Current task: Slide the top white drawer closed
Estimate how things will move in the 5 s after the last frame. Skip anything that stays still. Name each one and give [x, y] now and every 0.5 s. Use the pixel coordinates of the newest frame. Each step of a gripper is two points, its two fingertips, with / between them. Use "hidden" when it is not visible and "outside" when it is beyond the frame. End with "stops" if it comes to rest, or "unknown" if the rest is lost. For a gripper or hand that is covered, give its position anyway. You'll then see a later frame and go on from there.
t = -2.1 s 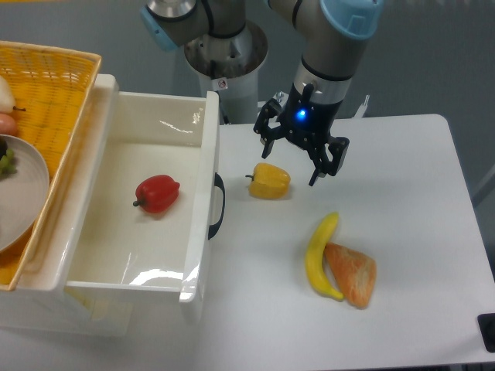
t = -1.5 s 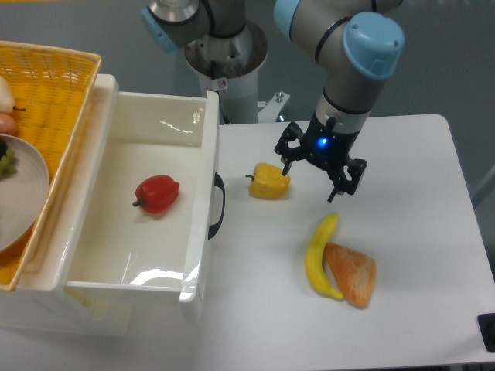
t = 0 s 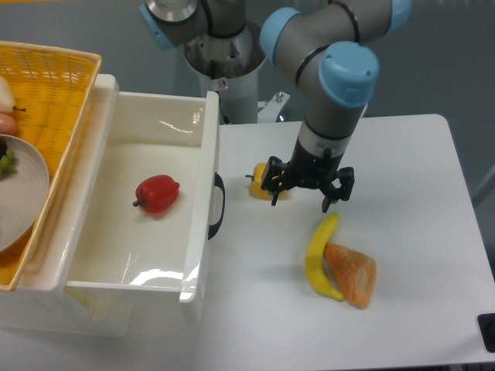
white drawer with black handle: [141, 201] [141, 201] [141, 201] [141, 201] [141, 201] [141, 201] [141, 201] [136, 201] [127, 202] [117, 202] [103, 201]
red bell pepper: [157, 194] [157, 194] [157, 194] [157, 194] [157, 194] [157, 194] [157, 194] [153, 194] [145, 195] [136, 195] [123, 193]
gripper: [325, 208]/[278, 203] [307, 225]/[261, 221] [300, 242]/[257, 238] [285, 247]/[243, 241] [280, 249]/[239, 242] [278, 246]/[236, 239] [274, 246]/[232, 239] [270, 246]/[228, 238] [263, 245]/[221, 236] [254, 243]/[212, 234] [242, 243]/[200, 232]

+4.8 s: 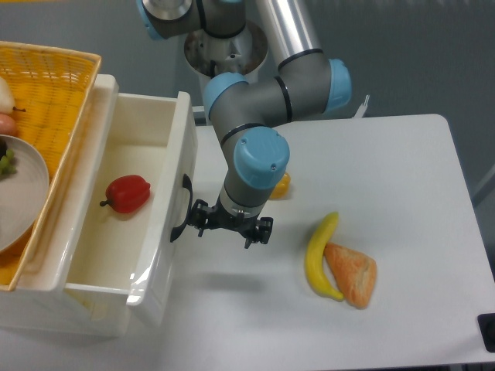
white drawer with black handle: [108, 202] [95, 200] [85, 199] [74, 199] [66, 198] [58, 197] [54, 197] [49, 196] stops
red bell pepper: [127, 194] [115, 192] [106, 192] [96, 191] [88, 190] [81, 190] hidden hidden hidden hidden hidden
gripper: [245, 243]/[203, 233] [235, 241]/[192, 230] [224, 242]/[181, 229] [215, 241]/[172, 228] [207, 240]/[164, 227] [200, 240]/[157, 226] [195, 239]/[152, 225] [190, 238]/[147, 224] [199, 240]/[156, 226] [224, 244]/[182, 226] [257, 244]/[219, 221]

